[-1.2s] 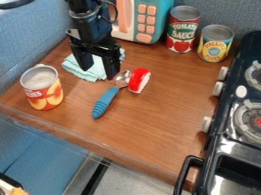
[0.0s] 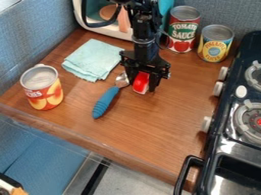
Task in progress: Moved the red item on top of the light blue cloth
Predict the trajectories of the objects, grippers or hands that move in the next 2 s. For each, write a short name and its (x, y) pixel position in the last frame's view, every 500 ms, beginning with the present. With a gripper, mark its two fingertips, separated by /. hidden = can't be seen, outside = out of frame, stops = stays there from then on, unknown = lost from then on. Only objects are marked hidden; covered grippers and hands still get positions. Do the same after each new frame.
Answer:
red and white toy sushi: (142, 82) (133, 61) (109, 37) (92, 50) (89, 54)
black robot gripper: (133, 84)/(152, 91) (125, 64)/(142, 69) (102, 42)/(119, 46) (85, 53)/(101, 58) (79, 58)/(99, 62)

